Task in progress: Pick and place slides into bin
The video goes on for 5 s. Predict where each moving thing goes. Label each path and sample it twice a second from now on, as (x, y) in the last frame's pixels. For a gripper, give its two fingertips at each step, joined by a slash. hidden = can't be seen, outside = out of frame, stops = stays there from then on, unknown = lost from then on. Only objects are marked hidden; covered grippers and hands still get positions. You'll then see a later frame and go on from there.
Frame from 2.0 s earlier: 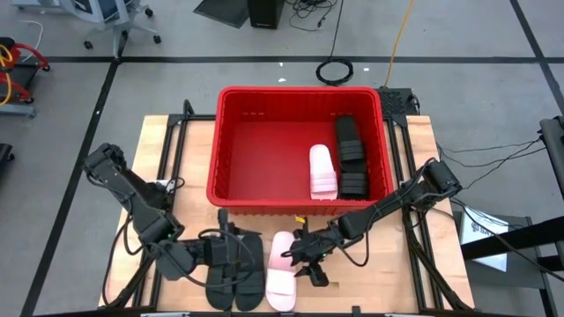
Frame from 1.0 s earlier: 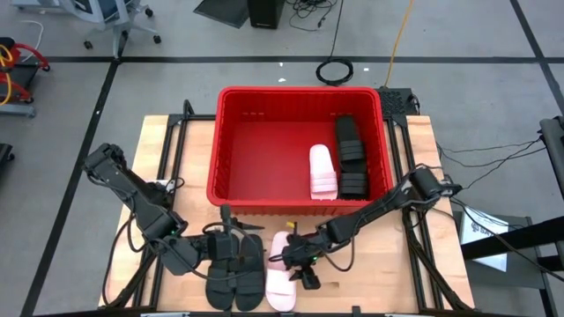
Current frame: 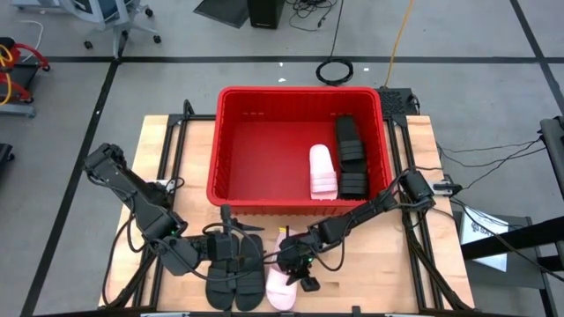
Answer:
pink slide: (282, 270) (283, 269) (284, 267) (281, 262) (289, 252) (303, 181) (324, 108) (331, 97) (326, 125) (324, 139) (322, 146)
robot's left gripper: (265, 230)/(266, 251) (265, 230)/(266, 251) (265, 230)/(266, 251) (266, 227)/(268, 248) (261, 195)/(265, 216) (236, 134)/(244, 154) (234, 107)/(242, 124) (231, 89)/(239, 106) (232, 83)/(241, 99) (239, 84)/(246, 100) (240, 85)/(247, 101)
robot's right gripper: (285, 283)/(285, 283) (285, 282)/(285, 282) (286, 280)/(286, 280) (286, 278)/(286, 278) (299, 270)/(298, 269) (310, 203)/(309, 202) (317, 124)/(317, 123) (327, 109)/(327, 109) (327, 137)/(327, 137) (327, 149)/(327, 149) (326, 158)/(326, 158)

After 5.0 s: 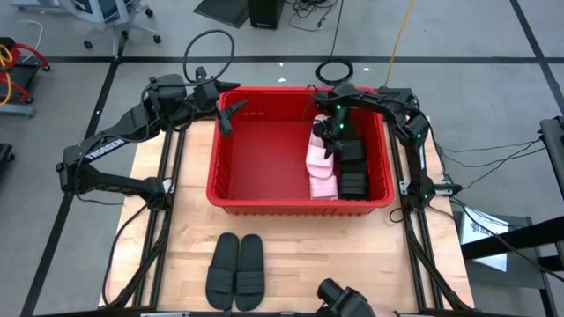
robot's left gripper: (240, 85)/(247, 101) (239, 85)/(247, 101) (239, 85)/(247, 101) (239, 85)/(247, 101) (236, 82)/(244, 98) (238, 103)/(243, 122) (239, 146)/(239, 166) (233, 203)/(228, 224) (239, 231)/(234, 252) (241, 247)/(236, 267) (248, 267)/(244, 286)
robot's right gripper: (326, 158)/(326, 158) (326, 158)/(325, 156) (323, 158)/(320, 153) (323, 146)/(320, 137) (320, 120)/(320, 109) (315, 117)/(318, 105) (302, 159)/(300, 147) (298, 223)/(291, 209) (308, 270)/(295, 257) (303, 276)/(293, 264) (305, 283)/(295, 270)

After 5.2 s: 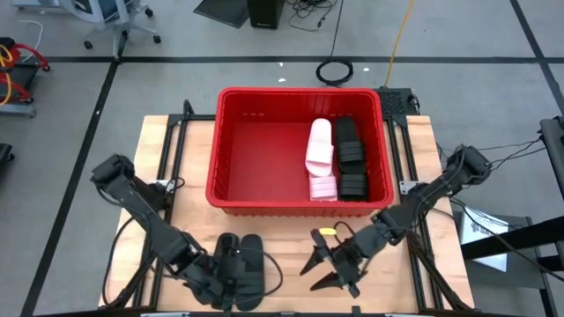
black slide: (249, 272) (249, 272) (249, 272) (252, 273) (255, 275) (256, 276) (264, 276) (263, 272) (258, 248) (256, 202) (261, 159)
robot's left gripper: (251, 267)/(248, 285) (250, 256)/(250, 273) (246, 259)/(246, 275) (245, 270)/(244, 284) (253, 278)/(253, 281) (254, 282)/(254, 282) (261, 285)/(261, 285) (256, 280)/(255, 280) (244, 263)/(244, 263) (243, 216)/(243, 216) (249, 163)/(249, 163)
robot's right gripper: (310, 289)/(301, 275) (320, 298)/(311, 283) (320, 299)/(312, 283) (320, 299)/(312, 283) (320, 299)/(312, 283) (320, 299)/(312, 283) (320, 299)/(312, 283) (320, 299)/(312, 284) (318, 295)/(310, 279) (309, 253)/(307, 236) (319, 199)/(319, 183)

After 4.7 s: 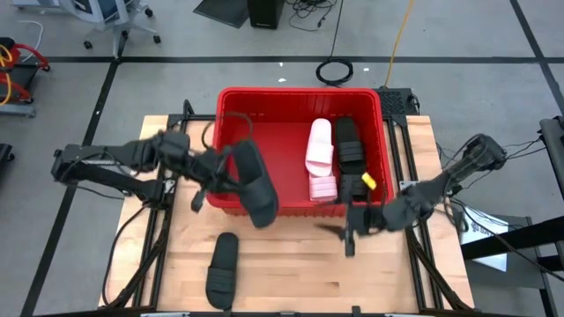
black slide: (255, 183) (265, 144) (279, 139) (282, 151) (286, 161) (290, 167) (293, 171) stops
robot's left gripper: (244, 192)/(244, 192) (258, 151)/(258, 151) (274, 141)/(274, 141) (281, 156)/(281, 156) (285, 166)/(285, 167) (289, 176)/(289, 176) (292, 171)/(292, 173) (291, 169)/(290, 175) (291, 143)/(290, 154) (280, 129)/(279, 143) (269, 148)/(267, 164)
robot's right gripper: (314, 226)/(314, 209) (319, 189)/(319, 173) (319, 171)/(320, 157) (321, 162)/(322, 148) (322, 158)/(322, 144) (322, 157)/(323, 143) (322, 157)/(323, 143) (322, 157)/(323, 143) (320, 158)/(320, 145) (318, 157)/(319, 144) (314, 175)/(313, 161)

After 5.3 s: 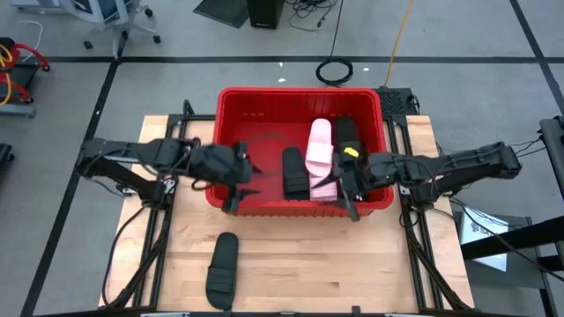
black slide: (222, 271) (222, 271) (222, 271) (222, 271) (222, 272) (220, 274) (224, 282) (240, 287) (244, 225) (249, 164) (253, 121)
robot's left gripper: (263, 173)/(260, 190) (248, 214)/(244, 232) (235, 241)/(232, 257) (224, 266)/(222, 280) (222, 272)/(220, 284) (221, 287)/(221, 287) (222, 297)/(222, 297) (230, 310)/(230, 310) (243, 268)/(242, 269) (247, 196)/(247, 196) (251, 131)/(251, 131)
robot's right gripper: (316, 200)/(312, 185) (316, 224)/(311, 208) (309, 235)/(304, 220) (309, 237)/(304, 222) (309, 237)/(304, 222) (309, 237)/(304, 222) (309, 237)/(304, 222) (310, 240)/(304, 225) (319, 251)/(311, 236) (325, 210)/(324, 193) (328, 167)/(332, 151)

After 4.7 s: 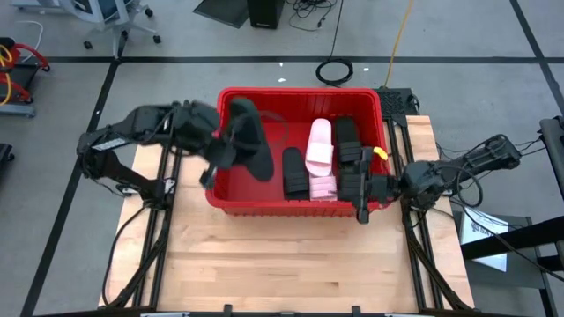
black slide: (251, 139) (254, 108) (264, 100) (276, 116) (286, 137) (287, 132) (292, 141) (292, 143) (293, 144) stops
robot's left gripper: (250, 165)/(249, 166) (252, 120)/(251, 121) (268, 116)/(268, 117) (279, 128)/(278, 131) (287, 147)/(285, 149) (289, 140)/(287, 142) (292, 148)/(291, 151) (291, 152)/(290, 155) (290, 153)/(289, 155) (292, 150)/(291, 153) (297, 146)/(294, 156)
robot's right gripper: (330, 191)/(331, 174) (327, 156)/(331, 141) (326, 145)/(329, 131) (326, 144)/(329, 130) (320, 151)/(321, 137) stops

